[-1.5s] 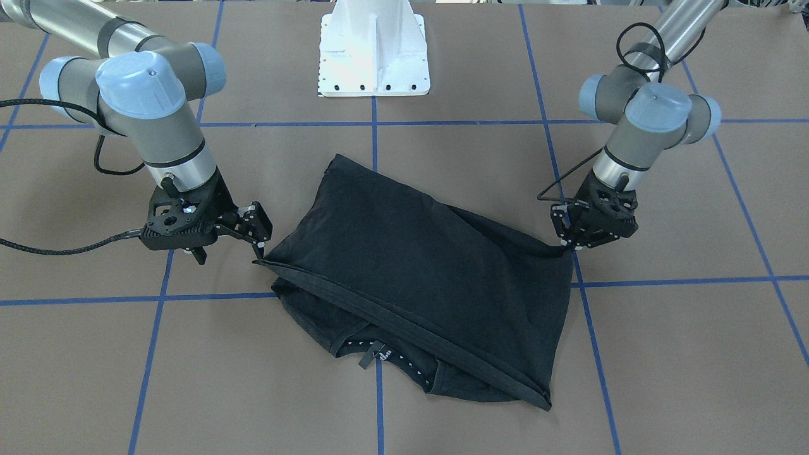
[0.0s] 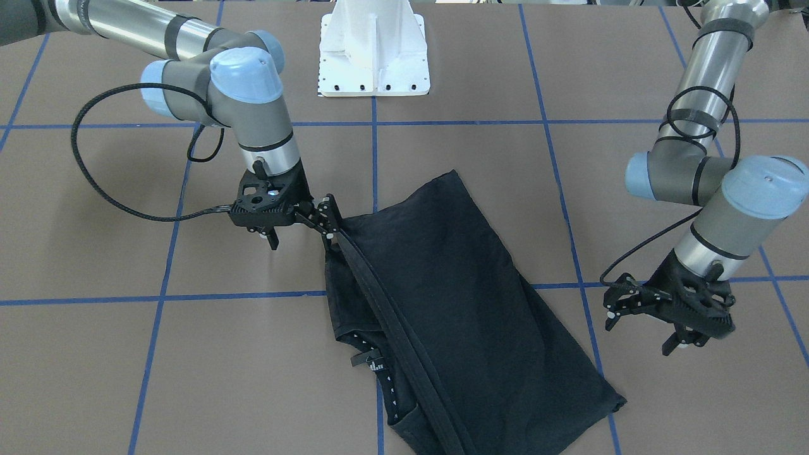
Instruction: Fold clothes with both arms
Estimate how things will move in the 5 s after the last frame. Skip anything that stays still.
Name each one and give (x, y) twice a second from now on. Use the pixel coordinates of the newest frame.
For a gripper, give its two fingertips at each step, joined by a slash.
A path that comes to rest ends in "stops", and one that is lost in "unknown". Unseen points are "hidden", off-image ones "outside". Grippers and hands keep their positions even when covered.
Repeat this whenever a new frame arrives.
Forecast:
black T-shirt: (458, 331) (458, 331) (458, 331) (458, 331) (458, 331) (455, 328) (442, 312) (429, 297) stops
robot's right gripper: (326, 248)/(277, 248) (357, 267)/(318, 266) (347, 268)/(314, 266) (348, 263)/(317, 261) (346, 259)/(331, 258) (333, 247)/(333, 247) (335, 191)/(335, 191) (344, 162)/(343, 162) (346, 166)/(334, 167) (370, 190)/(326, 192) (366, 192)/(321, 195)

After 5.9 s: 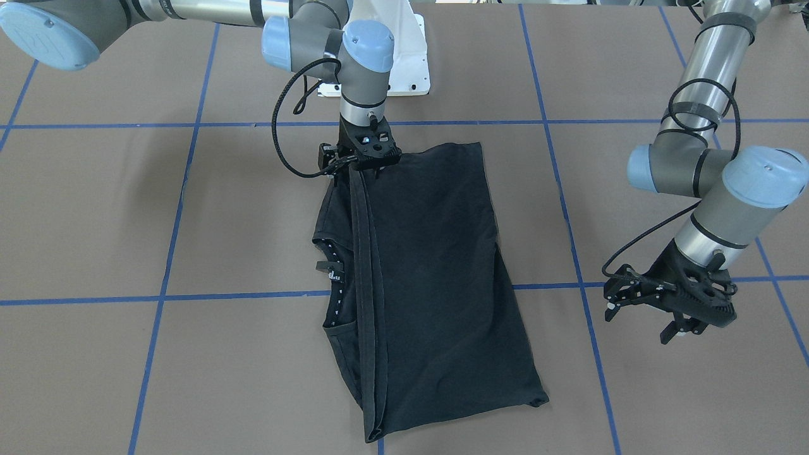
robot's right gripper: (374, 176)/(336, 184) (366, 182)/(338, 189) (360, 185)/(340, 191) (348, 187)/(338, 190) (321, 183)/(312, 186) (341, 190)/(324, 195) (381, 210)/(341, 218) (378, 224)/(338, 232) (362, 234)/(322, 243) (315, 247)/(273, 258) (307, 247)/(261, 259)

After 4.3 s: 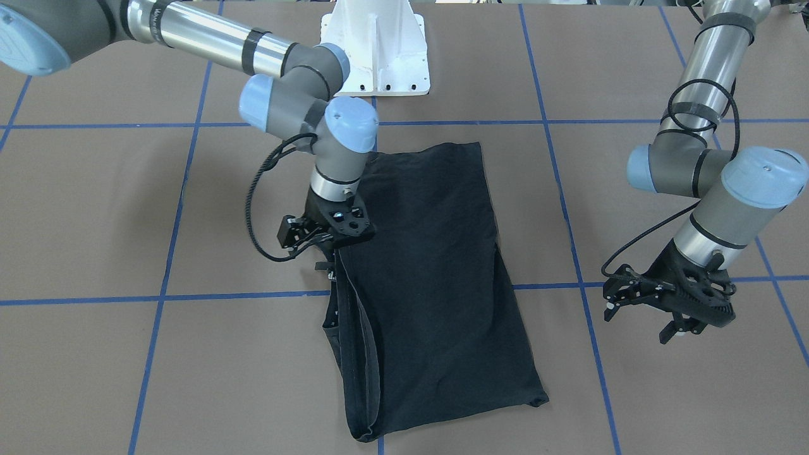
robot's left gripper: (658, 339)/(607, 318) (657, 339)/(606, 318) (656, 338)/(605, 317) (657, 337)/(606, 317) (660, 334)/(610, 314) (662, 332)/(612, 312) (661, 331)/(611, 311) (647, 314)/(598, 296) (583, 232)/(542, 215) (533, 175)/(497, 158) (506, 147)/(472, 133)
robot's right gripper: (334, 246)/(293, 255) (296, 245)/(252, 257) (344, 266)/(296, 274) (381, 299)/(333, 306) (382, 323)/(334, 327) (342, 337)/(293, 343) (260, 339)/(205, 349) (269, 301)/(213, 310) (283, 231)/(231, 236) (303, 175)/(254, 180) (301, 160)/(258, 169)

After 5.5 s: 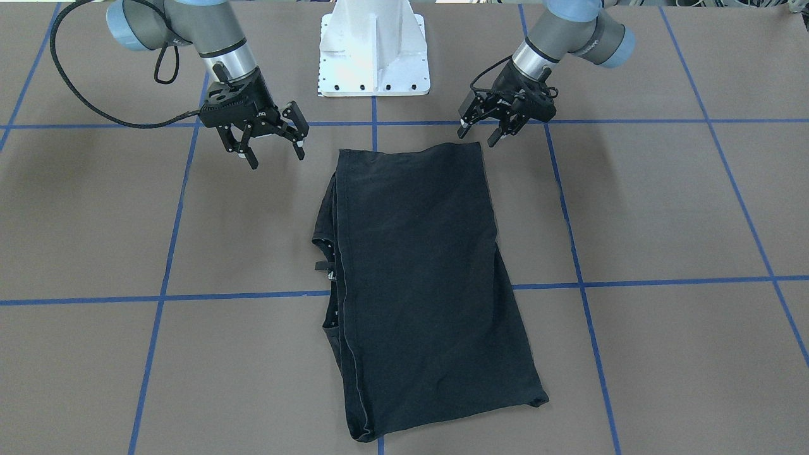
robot's left gripper: (489, 146)/(460, 136) (483, 153)/(457, 147) (482, 154)/(457, 148) (476, 153)/(460, 149) (477, 154)/(462, 150) (478, 154)/(463, 150) (473, 152)/(464, 150) stops
robot's right gripper: (301, 159)/(259, 168) (302, 159)/(259, 168) (301, 159)/(259, 168) (301, 159)/(258, 168) (302, 159)/(259, 167) (303, 158)/(261, 167) (305, 158)/(262, 167) (319, 161)/(279, 167) (345, 174)/(313, 174) (349, 173)/(320, 171) (354, 181)/(325, 179)

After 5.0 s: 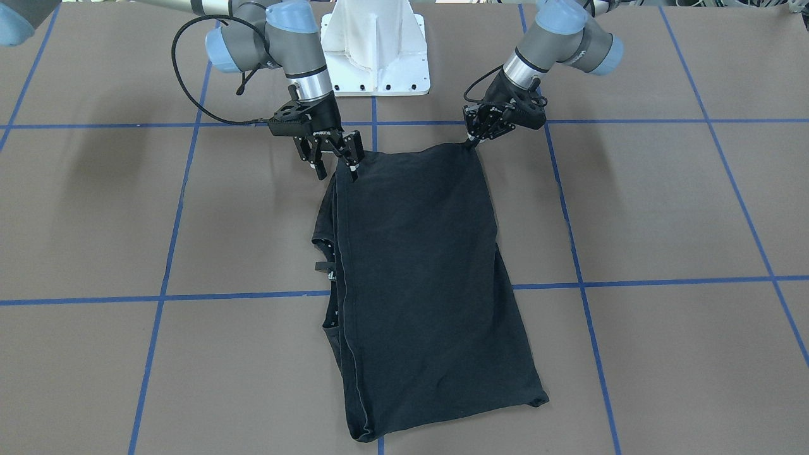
black T-shirt: (425, 292) (425, 292) (425, 292) (423, 289) (419, 283) (415, 277) (398, 236) (385, 209) (385, 224) (384, 239) (383, 252)
robot's left gripper: (467, 150)/(467, 149) (467, 149)/(467, 149) (467, 149)/(466, 149) (467, 149)/(466, 149) (466, 149)/(465, 149) (458, 134)/(458, 134) (452, 90)/(451, 90) (448, 64)/(448, 64) (448, 97)/(447, 97) (455, 163)/(455, 163) (466, 216)/(465, 216)
robot's right gripper: (354, 181)/(325, 179) (353, 184)/(325, 182) (352, 184)/(332, 183) (349, 183)/(340, 182) (345, 182)/(343, 182) (339, 163)/(337, 163) (328, 109)/(326, 110) (326, 97)/(324, 97) (316, 121)/(314, 121) (324, 170)/(322, 170) (320, 214)/(317, 214)

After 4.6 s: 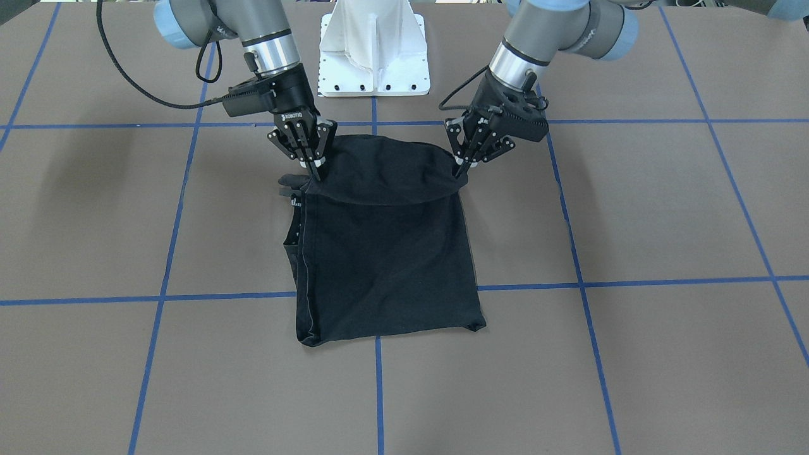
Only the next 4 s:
black T-shirt: (384, 243) (383, 255) (381, 267) (379, 280) stops
robot's left gripper: (458, 177)/(457, 177) (468, 225)/(467, 225) (468, 252)/(467, 252) (471, 272)/(471, 272) (475, 277)/(471, 277) (515, 258)/(477, 248) (535, 249)/(487, 235) stops
robot's right gripper: (322, 181)/(319, 181) (318, 224)/(316, 224) (315, 267)/(312, 266) (314, 290)/(311, 290) (311, 305)/(302, 303) (343, 287)/(295, 283) (376, 254)/(337, 255) (372, 276)/(372, 276) (354, 304)/(354, 304)

